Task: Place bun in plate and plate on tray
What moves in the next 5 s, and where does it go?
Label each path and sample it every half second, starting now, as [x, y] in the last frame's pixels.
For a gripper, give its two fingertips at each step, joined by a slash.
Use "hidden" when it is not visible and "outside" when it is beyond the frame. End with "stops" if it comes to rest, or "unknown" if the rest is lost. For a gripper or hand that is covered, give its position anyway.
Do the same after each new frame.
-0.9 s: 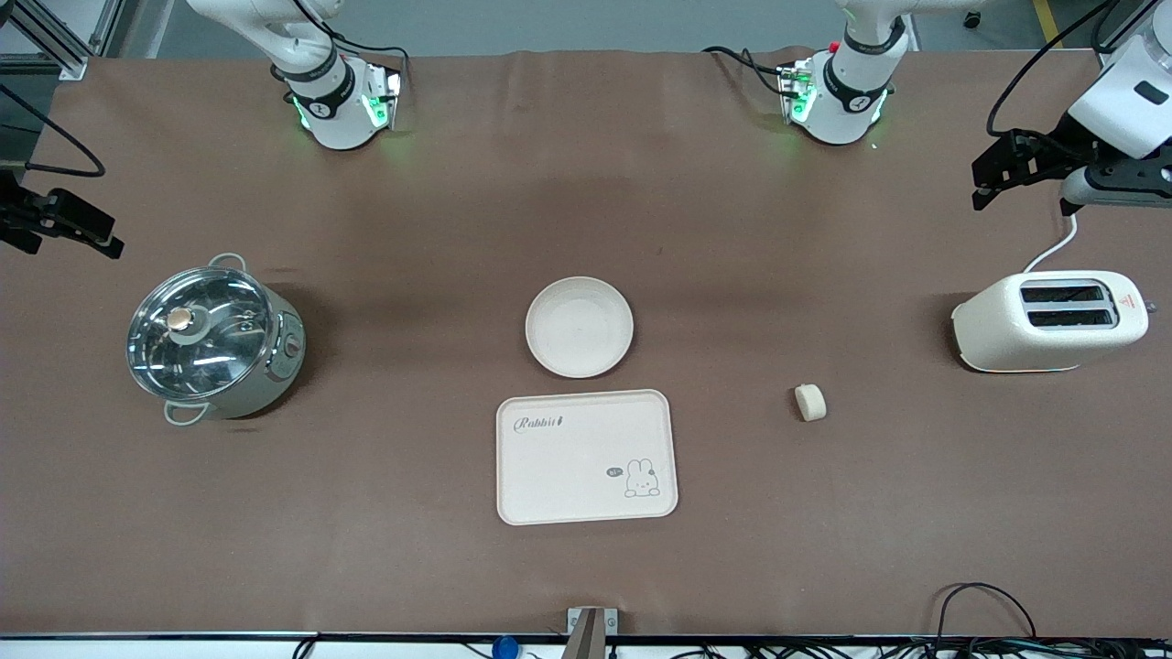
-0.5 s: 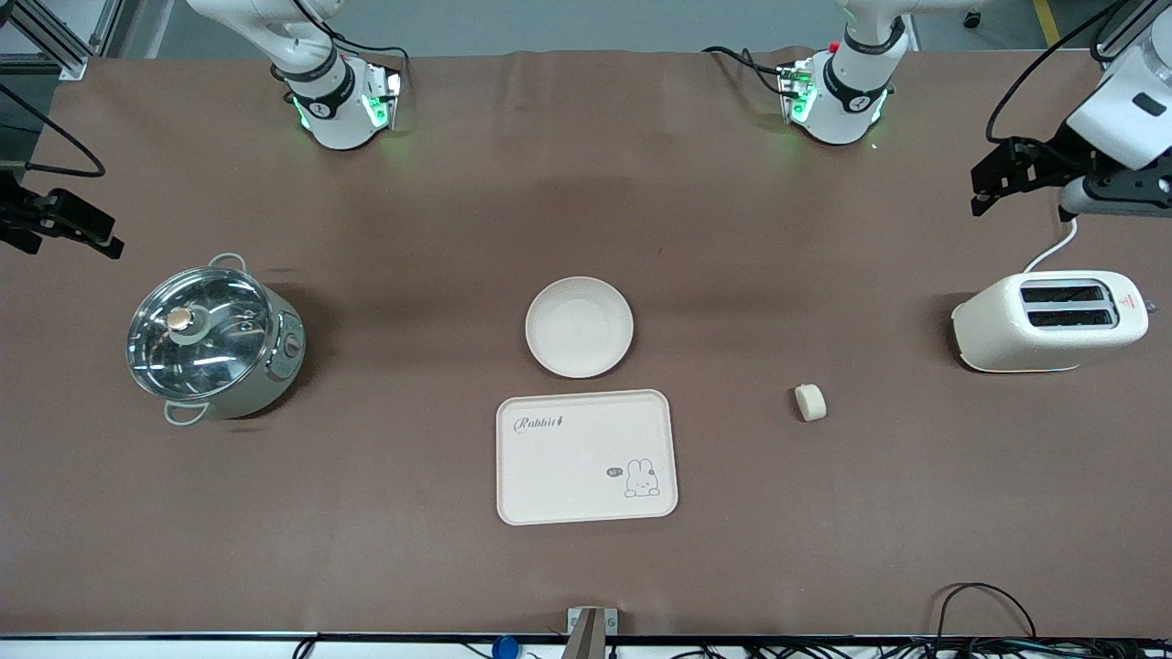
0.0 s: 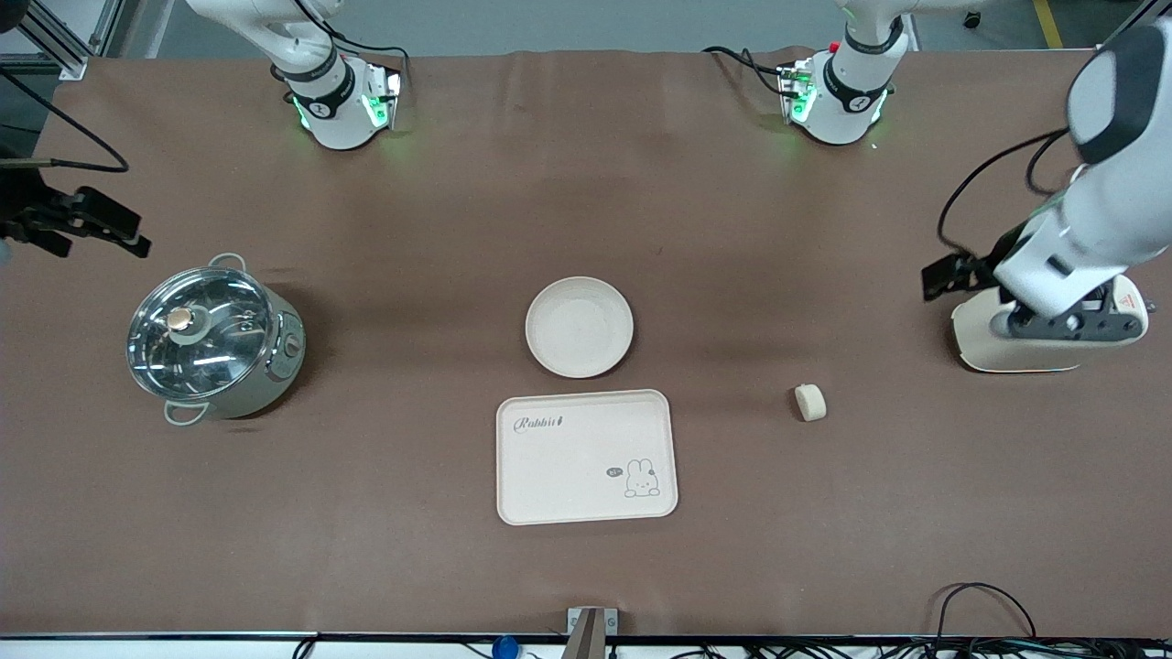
small white bun: [809, 401] [809, 401] [809, 401] [809, 401] hidden hidden hidden [580, 311] [580, 311] [590, 314] [567, 308]
robot's left gripper: [929, 293]/[999, 296] [828, 369]/[883, 359] [794, 397]/[841, 385] [795, 406]/[816, 400] [714, 393]/[729, 387] [595, 332]/[610, 325] [567, 322]/[600, 308] [611, 362]/[660, 339] [805, 360]/[870, 340] [947, 298]/[1030, 290] [984, 208]/[1064, 205]
robot's right gripper: [72, 251]/[145, 251] [220, 314]/[284, 309] [296, 326]/[354, 319] [366, 322]/[420, 312] [443, 316]/[493, 301] [466, 329]/[513, 315] [473, 337]/[519, 324] [495, 334]/[539, 324] [521, 344]/[541, 339] [533, 341]/[536, 341] [515, 321]/[518, 320]

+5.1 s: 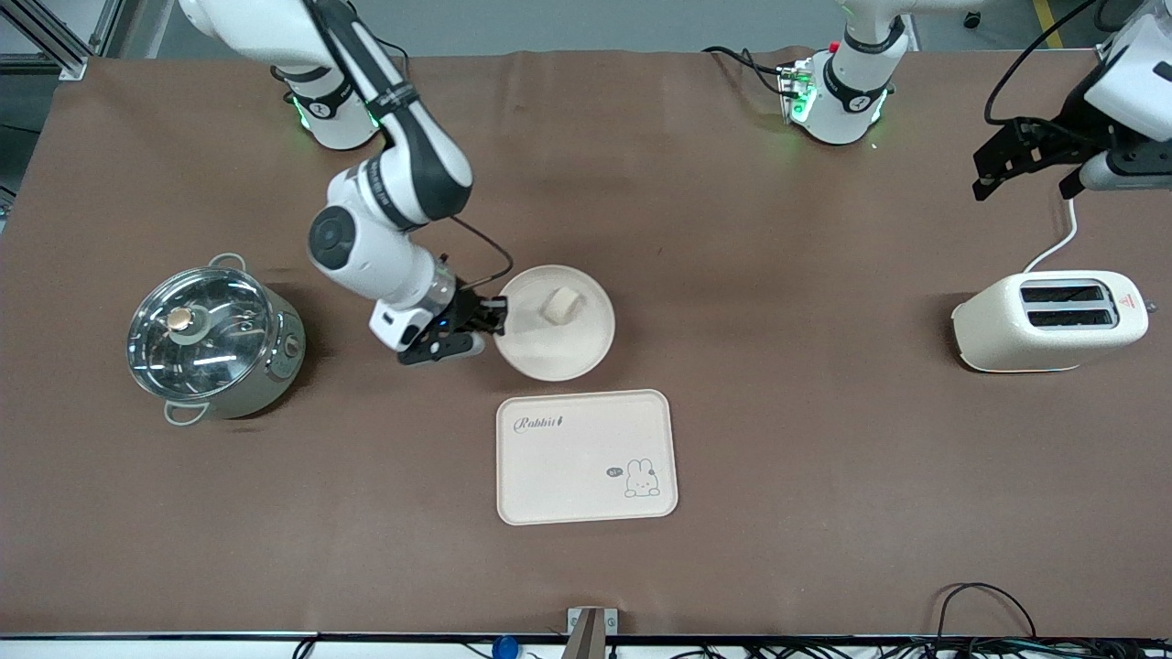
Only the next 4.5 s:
small white bun: [560, 306] [532, 351] [559, 403] [574, 439] [584, 435] stops
round cream plate: [553, 322] [521, 369] [548, 421] [561, 456] [573, 451] stops
robot's right gripper: [500, 330]/[503, 330] [466, 373]/[469, 373] [495, 422]/[497, 422] [509, 455]/[512, 455] [523, 448]/[525, 448] [515, 456]/[524, 456] [502, 448]/[542, 450] [450, 443]/[492, 447] [320, 388]/[368, 389] [184, 336]/[243, 338]

